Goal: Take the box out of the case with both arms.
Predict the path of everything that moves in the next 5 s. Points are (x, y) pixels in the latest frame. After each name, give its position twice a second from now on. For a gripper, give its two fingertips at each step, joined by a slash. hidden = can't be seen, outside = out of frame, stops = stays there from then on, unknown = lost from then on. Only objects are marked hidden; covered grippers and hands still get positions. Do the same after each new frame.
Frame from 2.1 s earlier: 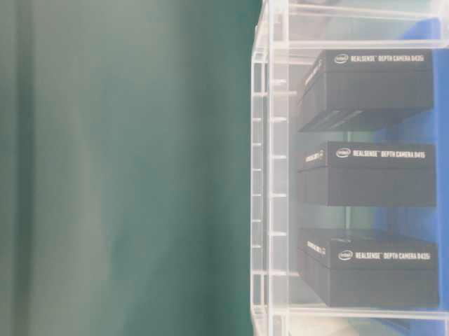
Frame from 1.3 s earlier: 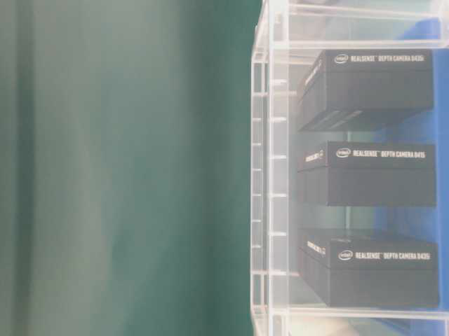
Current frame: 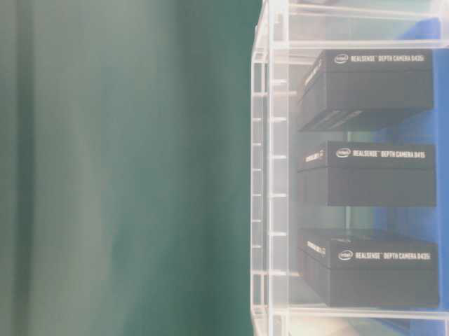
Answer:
right gripper: outside outside outside outside outside outside outside outside (41, 2)/(77, 0) (76, 32)/(106, 15) (135, 82)/(154, 41)

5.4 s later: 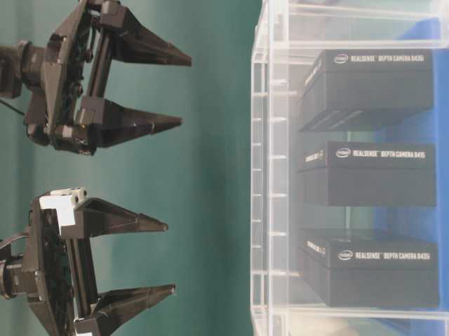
black RealSense D435i box: (365, 90) (365, 90) (365, 90) (365, 90) (365, 90) (365, 90) (365, 90) (365, 90) (365, 96) (366, 101) (366, 102)
left gripper: (168, 228)/(175, 288) (168, 228)/(175, 288) (168, 227)/(175, 288) (168, 227)/(175, 288) (168, 227)/(175, 288) (174, 230)/(181, 291) (217, 232)/(224, 292) (278, 234)/(282, 295) (308, 232)/(311, 293) (316, 229)/(320, 290) (317, 229)/(322, 288)
right gripper: (182, 122)/(192, 62) (184, 125)/(194, 65) (186, 128)/(196, 69) (185, 130)/(195, 71) (185, 131)/(195, 71) (187, 131)/(197, 71) (230, 136)/(235, 75) (292, 130)/(298, 70) (311, 135)/(317, 75) (319, 139)/(325, 79) (320, 138)/(326, 80)

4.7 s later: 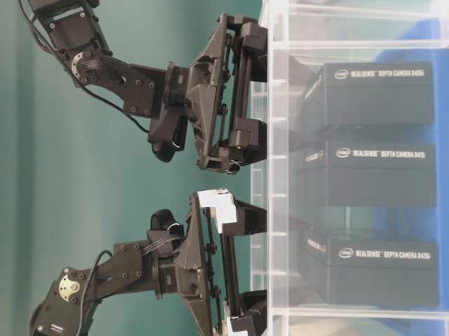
black RealSense D435i box: (366, 103) (366, 102) (365, 94) (355, 94) (293, 96) (196, 98) (151, 99) (105, 100) (103, 100) stops
black RealSense D435i box: (368, 266) (368, 265) (368, 267) (361, 269) (309, 273) (214, 268) (156, 269) (98, 270) stops
left gripper: (317, 228)/(321, 289) (317, 230)/(322, 288) (314, 237)/(320, 292) (306, 240)/(311, 296) (261, 245)/(263, 304) (170, 236)/(176, 295) (116, 237)/(120, 297) (61, 239)/(63, 299) stops
right gripper: (321, 141)/(327, 81) (319, 135)/(326, 80) (317, 129)/(323, 77) (309, 129)/(316, 77) (259, 129)/(265, 77) (170, 131)/(177, 78) (124, 130)/(131, 77) (78, 129)/(85, 76) (75, 130)/(83, 76) stops

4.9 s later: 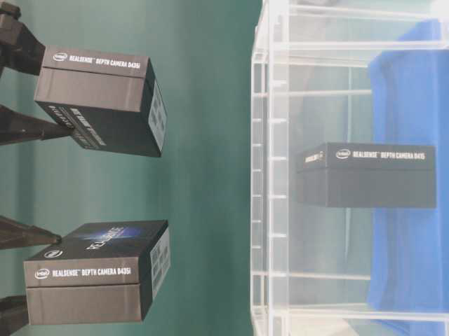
black RealSense D435i box: (101, 100) (102, 99) (96, 85) (67, 46) (56, 25) (45, 5) (43, 0) (43, 0) (43, 0) (43, 0) (74, 0)
black RealSense D435i box: (98, 272) (98, 272) (94, 276) (86, 321) (82, 328) (78, 335) (78, 335) (79, 335) (79, 335) (81, 335) (131, 335)
left gripper: (62, 239)/(63, 300) (62, 239)/(63, 300) (55, 237)/(58, 304) (19, 278)/(21, 335) outside outside outside outside outside outside outside
right gripper: (74, 131)/(81, 77) (74, 129)/(82, 76) (67, 120)/(74, 62) (15, 88)/(22, 13) outside outside outside outside outside outside outside

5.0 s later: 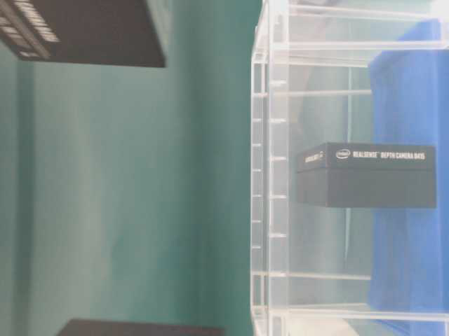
black RealSense D435i box: (75, 0) (280, 22) (411, 28) (446, 24) (448, 18) (448, 9) (448, 3) stops
black RealSense D435i box: (133, 335) (322, 335) (421, 335) (448, 332) (448, 324) (448, 322) (448, 326) stops
left gripper: outside (256, 335)/(258, 335) (390, 312)/(396, 335) (446, 297)/(448, 335) (448, 287)/(448, 335) (448, 278)/(448, 335) (444, 271)/(444, 335) (389, 263)/(392, 335) (227, 255)/(230, 335) (89, 253)/(90, 335) (69, 250)/(70, 335)
right gripper: outside (203, 52)/(207, 0) (364, 54)/(363, 0) (421, 50)/(416, 0) (437, 44)/(432, 0) (446, 33)/(443, 0) (446, 24)/(445, 0) (398, 31)/(392, 0) (229, 59)/(227, 0) (101, 75)/(101, 0) (85, 70)/(85, 0)

